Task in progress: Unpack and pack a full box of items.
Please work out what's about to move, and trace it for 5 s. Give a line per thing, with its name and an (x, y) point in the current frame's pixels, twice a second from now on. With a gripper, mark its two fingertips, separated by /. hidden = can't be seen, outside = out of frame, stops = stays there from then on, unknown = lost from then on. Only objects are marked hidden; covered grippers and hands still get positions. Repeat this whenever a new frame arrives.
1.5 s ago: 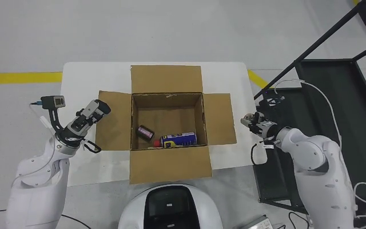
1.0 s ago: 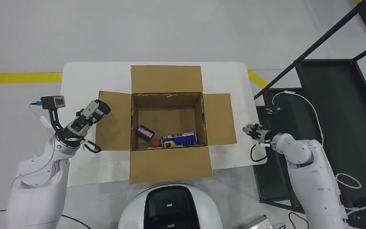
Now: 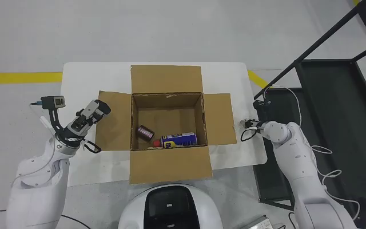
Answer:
open cardboard box: (168, 121) (168, 121) (168, 121) (168, 121) (168, 121) (168, 121) (173, 122) (181, 122) stops
dark metal cylinder: (145, 133) (145, 133) (145, 133) (145, 133) (145, 133) (145, 133) (151, 132) (162, 130) (165, 128) (168, 125) (168, 124)
blue spray can with red cap: (176, 140) (176, 140) (176, 140) (176, 140) (176, 140) (176, 140) (179, 141) (186, 141) stops
robot's left gripper: (108, 102)/(96, 103) (108, 102)/(96, 103) (108, 102)/(96, 104) (108, 102)/(96, 103) (108, 102)/(96, 103) (91, 99)/(83, 96) (103, 111)/(111, 104) (114, 106)/(121, 100) (98, 102)/(95, 95) stops
robot's right gripper: (240, 121)/(247, 122) (235, 116)/(254, 120) (235, 103)/(262, 103) (193, 119)/(217, 97) (167, 132)/(183, 102) stops

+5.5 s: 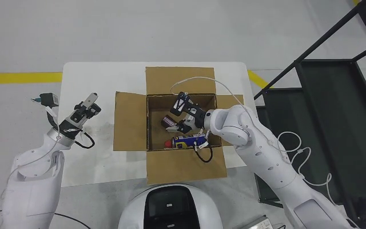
dark metal cylinder: (169, 123) (169, 123) (169, 122) (169, 122) (169, 122) (168, 121) (169, 118) (172, 117) (172, 117) (178, 118) (210, 120)
robot's left gripper: (98, 102)/(95, 95) (98, 102)/(95, 95) (98, 102)/(95, 95) (98, 102)/(95, 95) (98, 102)/(95, 95) (98, 102)/(95, 95) (98, 102)/(95, 95) (98, 102)/(95, 95) (98, 102)/(95, 95) (98, 102)/(95, 95) (111, 110)/(109, 101)
robot's right gripper: (167, 132)/(183, 102) (166, 134)/(181, 104) (157, 135)/(169, 108) (161, 135)/(174, 112) (163, 133)/(172, 118) (166, 126)/(171, 118) (165, 125)/(169, 116) (168, 128)/(173, 117) (169, 128)/(173, 117) (168, 128)/(173, 117) (195, 129)/(198, 117)

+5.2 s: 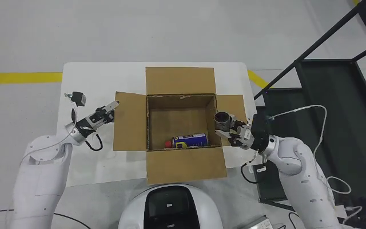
open cardboard box: (182, 123) (182, 123) (172, 120) (167, 120) stops
dark metal cylinder: (223, 121) (238, 128) (241, 127) (240, 127) (242, 128) (246, 131) (251, 133) (251, 133) stops
blue spray can with red cap: (187, 141) (187, 141) (177, 139) (173, 139) stops
robot's left gripper: (118, 111)/(117, 103) (127, 105)/(127, 105) (111, 102)/(111, 102) (99, 108)/(96, 101) stops
robot's right gripper: (214, 132)/(217, 120) (228, 138)/(233, 126) (232, 136)/(236, 124) (231, 136)/(234, 125) (233, 134)/(236, 123) (244, 136)/(249, 129) (244, 138)/(249, 132) (240, 136)/(247, 132) (243, 129)/(250, 127) (243, 129)/(250, 127) (239, 134)/(254, 130)

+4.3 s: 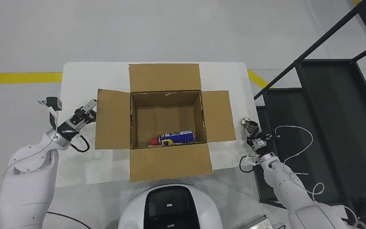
dark metal cylinder: (252, 128) (251, 129) (251, 130) (250, 131) (249, 134) (246, 135) (245, 135) stops
robot's right gripper: (243, 128)/(250, 126) (239, 133)/(254, 129) (242, 132)/(250, 130) (243, 132)/(251, 130) (243, 135)/(251, 133) (239, 137)/(247, 133) (237, 139)/(249, 134) (233, 143)/(251, 136) (240, 138)/(246, 135) (241, 137)/(248, 134) (242, 135)/(248, 132)

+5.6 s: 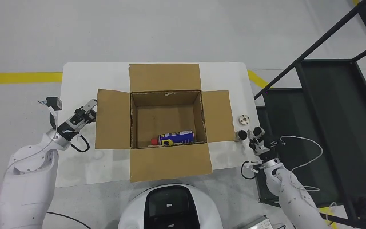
robot's right gripper: (245, 130)/(253, 127) (241, 141)/(264, 124) (218, 151)/(235, 117) (195, 145)/(207, 108) (195, 145)/(207, 108) (182, 142)/(191, 106) (169, 139)/(173, 106) (167, 137)/(171, 105) (167, 137)/(171, 105) (170, 142)/(170, 111) (170, 146)/(172, 117)

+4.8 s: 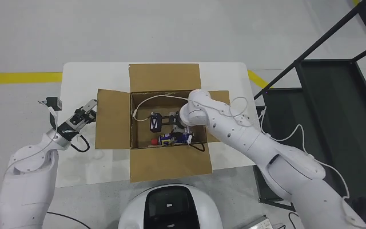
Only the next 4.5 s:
blue spray can with red cap: (173, 139) (173, 138) (175, 137) (176, 128) (173, 121) (163, 115) (169, 116) (188, 119) (208, 122) (225, 124)
robot's right gripper: (171, 146)/(172, 117) (170, 147)/(172, 120) (170, 147)/(172, 121) (168, 135)/(170, 123) (164, 127)/(166, 114) (157, 126)/(159, 110) (166, 127)/(170, 109) (198, 128)/(209, 111) (208, 133)/(220, 117) (213, 131)/(225, 116)

